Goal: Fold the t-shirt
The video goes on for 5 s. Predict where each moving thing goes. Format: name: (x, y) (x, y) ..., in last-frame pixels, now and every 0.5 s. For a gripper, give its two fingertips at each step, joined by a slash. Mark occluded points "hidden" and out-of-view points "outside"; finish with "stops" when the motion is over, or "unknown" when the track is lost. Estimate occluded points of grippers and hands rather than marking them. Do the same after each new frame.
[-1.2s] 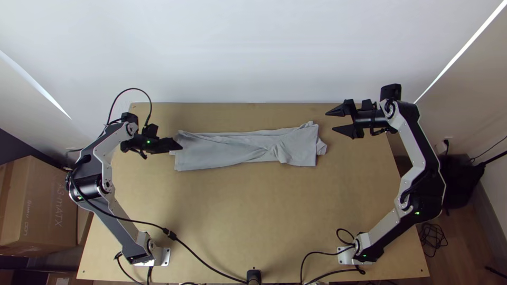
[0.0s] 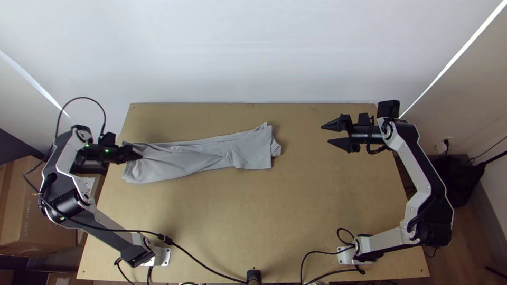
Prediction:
grey t-shirt: (204, 154) (219, 151) (233, 148) (242, 146) (245, 147) (246, 147) (246, 147) (261, 141) (275, 134) (293, 129) (317, 127)
robot's left gripper: (137, 160)/(149, 154) (166, 136)/(180, 134) (216, 129)/(232, 129) (250, 135)/(267, 137) (259, 126)/(276, 127) (202, 89)/(221, 85) (134, 79)/(154, 71) (72, 88)/(94, 75) (59, 96)/(83, 82) (62, 94)/(85, 81) (73, 91)/(95, 79)
robot's right gripper: (319, 125)/(327, 140) (321, 126)/(328, 142) (328, 131)/(335, 147) (328, 141)/(335, 156) (311, 150)/(320, 162) (286, 130)/(298, 140) (272, 129)/(284, 137) (256, 134)/(269, 140) (266, 129)/(279, 136) (326, 117)/(335, 129) (378, 122)/(385, 137)

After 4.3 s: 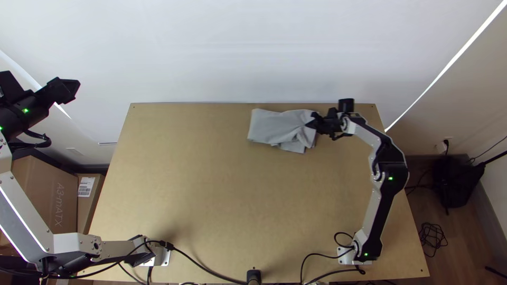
grey t-shirt: (284, 130) (307, 128) (331, 126) (345, 125) stops
robot's left gripper: (61, 95)/(84, 82) (70, 93)/(92, 80) (75, 88)/(97, 76) (53, 68)/(78, 59) outside/(36, 57) (19, 109)/(62, 107) (76, 149)/(109, 148) (117, 174)/(141, 170) (126, 174)/(149, 172) (124, 174)/(148, 172) unknown
robot's right gripper: (300, 119)/(311, 129) (364, 119)/(371, 134) (425, 109)/(436, 126) outside outside outside (411, 129)/(449, 133) (352, 166)/(384, 162) (333, 173)/(357, 169) (331, 175)/(356, 170) unknown

